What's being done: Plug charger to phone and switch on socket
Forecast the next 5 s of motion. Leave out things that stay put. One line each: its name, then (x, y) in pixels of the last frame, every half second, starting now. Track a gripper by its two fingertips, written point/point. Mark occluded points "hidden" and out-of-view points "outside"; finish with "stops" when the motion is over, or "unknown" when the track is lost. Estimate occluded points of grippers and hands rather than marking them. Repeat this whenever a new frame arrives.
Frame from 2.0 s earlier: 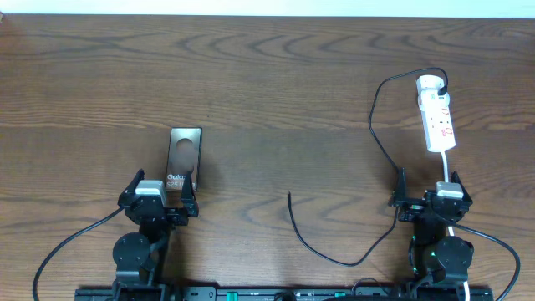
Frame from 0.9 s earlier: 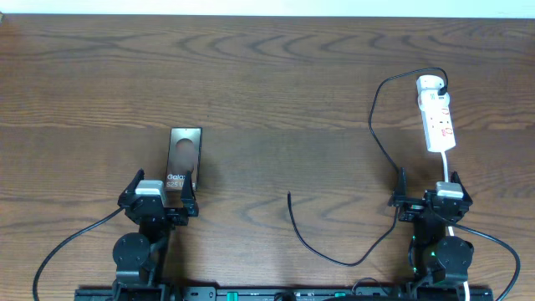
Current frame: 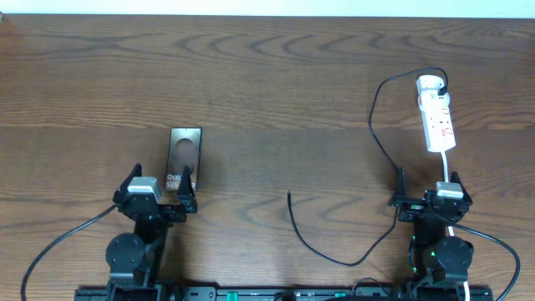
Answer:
robot's left gripper: (142, 167)/(186, 168) (141, 140)/(187, 140) (131, 81)/(183, 81) (125, 78)/(178, 76) (141, 86)/(187, 83) (166, 120)/(187, 118) (164, 143)/(202, 140) (175, 150)/(211, 149) (165, 146)/(203, 147) (162, 150)/(201, 150) (166, 157)/(204, 158)

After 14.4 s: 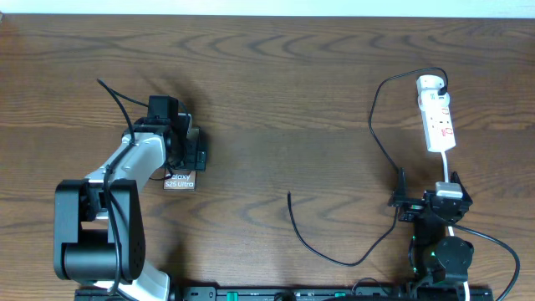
Galaxy smartphone: (182, 159) (182, 159) (182, 159) (182, 159) (181, 159) (180, 159) (180, 159) (180, 159) (181, 161) (185, 155) (202, 137)
robot's left gripper: (164, 159)/(200, 161) (164, 155)/(200, 158) (165, 154)/(201, 157) (165, 156)/(200, 158) (167, 157)/(198, 159) (167, 157)/(197, 160) (169, 157)/(196, 160) (169, 157)/(196, 159) (169, 157)/(196, 159) (171, 152)/(199, 154) (191, 140)/(217, 135)

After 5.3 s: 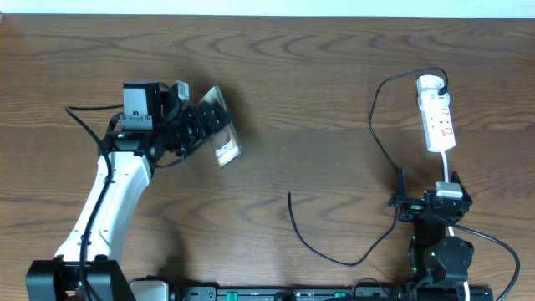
Galaxy smartphone: (220, 126) (225, 123) (230, 121) (220, 133) (200, 157) (186, 173) (189, 169) (194, 162) (214, 160) (220, 158) (222, 156)
robot's left gripper: (213, 129)/(231, 114) (227, 132)/(225, 99) (236, 136)/(229, 101) (231, 137)/(224, 104) (191, 180)/(193, 149) (180, 187)/(184, 156) (181, 182)/(186, 152) (187, 175)/(191, 145) (210, 175)/(212, 145) (216, 172)/(212, 142) (219, 168)/(215, 139)
robot's right gripper: (402, 169)/(451, 174) (402, 169)/(451, 174) (402, 169)/(451, 174) (402, 169)/(451, 174) (402, 169)/(451, 174) (399, 166)/(448, 169) (379, 147)/(422, 140) (312, 100)/(319, 90) (246, 133)/(258, 133) (236, 136)/(252, 136) (225, 146)/(241, 145)

